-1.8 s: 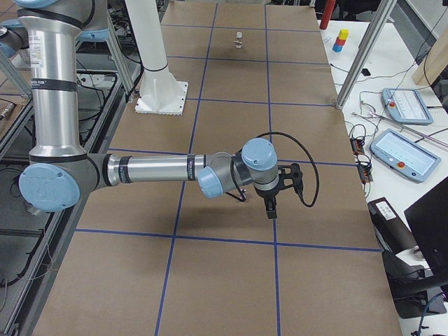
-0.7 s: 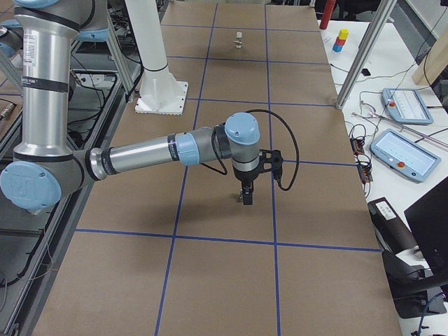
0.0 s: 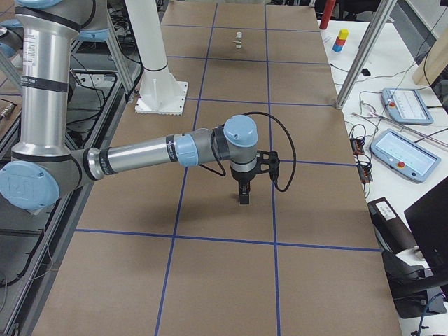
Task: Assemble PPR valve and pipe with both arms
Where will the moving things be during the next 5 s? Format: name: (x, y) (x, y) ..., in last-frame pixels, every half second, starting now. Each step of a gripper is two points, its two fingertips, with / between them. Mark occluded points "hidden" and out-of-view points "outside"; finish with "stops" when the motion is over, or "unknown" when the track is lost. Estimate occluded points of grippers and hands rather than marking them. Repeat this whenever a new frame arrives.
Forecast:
white PPR valve: (239, 40) (239, 40) (239, 40) (239, 40) (239, 40) (239, 41) (240, 42) (247, 63) (254, 85) (257, 91) (258, 95)
robot's left gripper: outside outside/(254, 1) (248, 18)/(247, 24) (240, 31)/(238, 37) (237, 33)/(236, 39) (237, 36)/(237, 39) (242, 36)/(241, 39) (247, 52)/(247, 55) (253, 80)/(254, 84) (257, 88)/(258, 93) (257, 89)/(257, 93)

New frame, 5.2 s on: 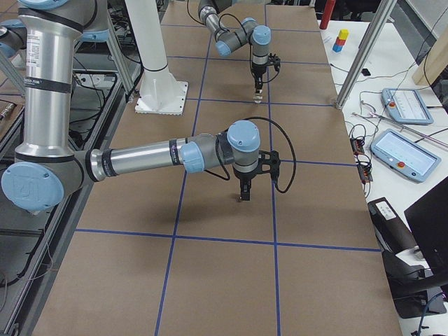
robot's left gripper: (257, 89)/(257, 93) (256, 90)/(257, 94) (256, 90)/(257, 94) (256, 90)/(257, 94) (256, 87)/(258, 95) (255, 81)/(256, 89) (249, 61)/(249, 68) (249, 56)/(249, 63) stops
robot's right gripper: (246, 173)/(246, 196) (247, 173)/(246, 195) (247, 172)/(246, 195) (247, 173)/(246, 195) (247, 172)/(246, 195) (249, 166)/(249, 188) (251, 162)/(252, 180) (255, 173)/(256, 190) (249, 182)/(248, 200) (244, 182)/(244, 199) (242, 186)/(242, 197)

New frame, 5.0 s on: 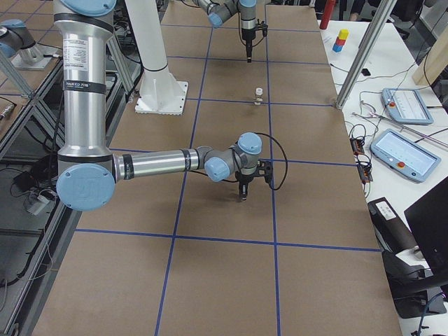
small metal pipe fitting: (243, 195) (243, 190) (247, 165) (252, 128) (257, 91) (256, 83) stops
robot's left gripper: (249, 56)/(249, 63) (249, 56)/(249, 63) (248, 51)/(248, 57) (251, 34)/(249, 40) (254, 29)/(251, 36) stops
robot's right gripper: (242, 186)/(242, 197) (241, 188)/(241, 194) (253, 167)/(253, 172) (267, 121)/(265, 125) (260, 87)/(258, 91) (257, 80)/(256, 83) stops

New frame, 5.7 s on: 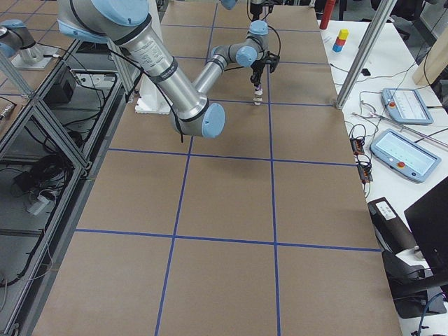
robot's right gripper: (258, 83)/(256, 86) (258, 83)/(256, 87) (258, 84)/(257, 87) (258, 85)/(257, 88) (258, 85)/(257, 89) (259, 85)/(256, 89) (260, 82)/(257, 89) (260, 81)/(257, 88) (260, 76)/(255, 87) (257, 81)/(252, 94) (259, 111)/(257, 126)

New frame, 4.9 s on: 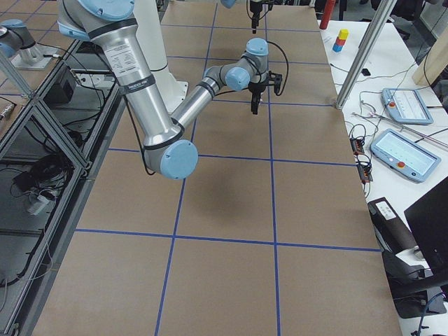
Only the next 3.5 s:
robot's left gripper: (256, 27)/(253, 34) (255, 19)/(252, 26) (257, 9)/(253, 15) (255, 7)/(253, 13) stops
robot's right gripper: (258, 102)/(256, 116) (259, 150)/(259, 168) (262, 187)/(262, 209) (265, 197)/(264, 220) (265, 194)/(264, 217) (263, 188)/(263, 209) (261, 181)/(260, 203) (261, 179)/(260, 201)

